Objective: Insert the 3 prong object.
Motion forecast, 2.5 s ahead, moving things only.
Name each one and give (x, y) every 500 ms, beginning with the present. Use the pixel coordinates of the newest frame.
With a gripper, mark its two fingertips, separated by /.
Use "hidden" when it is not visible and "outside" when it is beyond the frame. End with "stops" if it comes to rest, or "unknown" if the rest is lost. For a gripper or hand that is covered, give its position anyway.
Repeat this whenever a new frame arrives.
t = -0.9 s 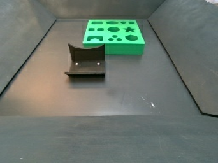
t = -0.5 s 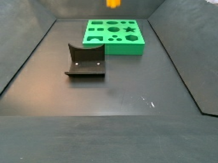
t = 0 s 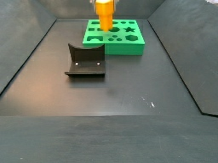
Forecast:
orange three-prong peg: (105, 14) (110, 21) (118, 22) (116, 22) (115, 25) (114, 28)
robot gripper: (95, 11)/(115, 11) (99, 18)/(120, 18) (108, 19)/(128, 19) (108, 18)/(125, 21) (109, 21)/(123, 26) (110, 24)/(121, 30)

